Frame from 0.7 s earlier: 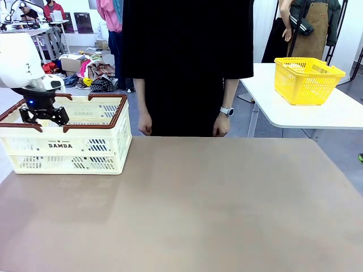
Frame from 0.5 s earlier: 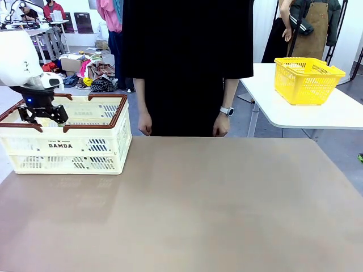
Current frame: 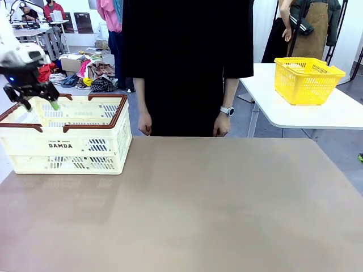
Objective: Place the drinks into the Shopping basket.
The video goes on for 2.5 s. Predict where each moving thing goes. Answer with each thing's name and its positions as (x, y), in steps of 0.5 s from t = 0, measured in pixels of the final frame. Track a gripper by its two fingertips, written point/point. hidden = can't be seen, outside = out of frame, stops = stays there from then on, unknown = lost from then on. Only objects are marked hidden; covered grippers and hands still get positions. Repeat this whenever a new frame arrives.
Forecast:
robot's left gripper: (55, 111)/(32, 111) (47, 71)/(33, 89) outside/(11, 109) (2, 108)/(10, 140) outside/(4, 139) outside/(5, 138)

